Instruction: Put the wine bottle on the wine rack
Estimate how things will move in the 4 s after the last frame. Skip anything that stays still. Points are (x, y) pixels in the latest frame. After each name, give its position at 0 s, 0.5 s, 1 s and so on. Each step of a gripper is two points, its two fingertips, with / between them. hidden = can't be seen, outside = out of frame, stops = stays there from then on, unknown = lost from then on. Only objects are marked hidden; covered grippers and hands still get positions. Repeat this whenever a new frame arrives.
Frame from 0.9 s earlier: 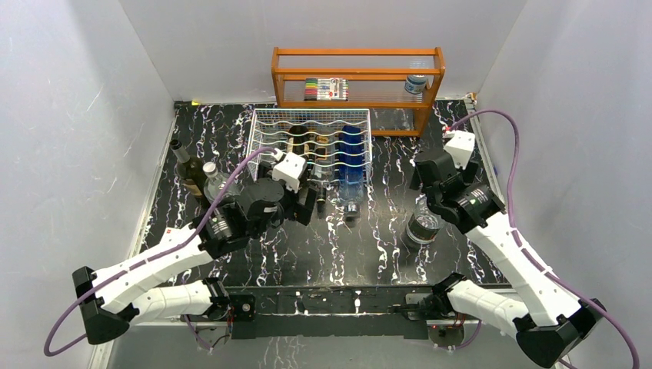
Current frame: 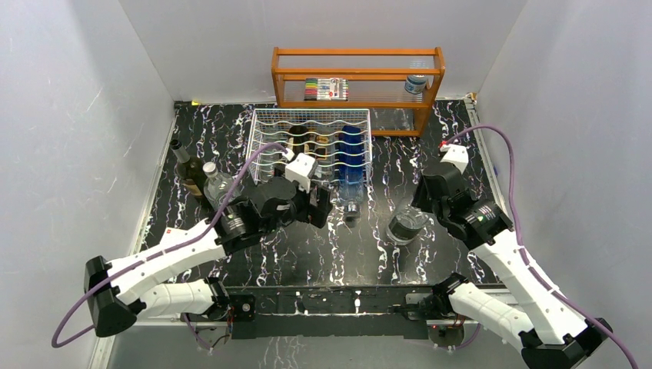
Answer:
clear glass wine bottle with label: (409, 220) (377, 224) (350, 229) (341, 230) (335, 229) (330, 228) (321, 231) stops
robot's left gripper: (302, 190)/(332, 204) (317, 218)/(343, 229) (303, 214)/(330, 218) (291, 222)/(317, 222) (285, 224)/(311, 220) (284, 218)/(311, 216) (283, 207)/(310, 205) (297, 212)/(314, 211) (299, 214)/(314, 213)
robot's right gripper: (416, 193)/(428, 195) (389, 196)/(399, 199) (375, 208)/(383, 210) (359, 226)/(365, 224) (358, 246)/(364, 243) (354, 256)/(360, 252) (348, 267)/(356, 262) (349, 270)/(357, 265) (346, 267)/(359, 259)

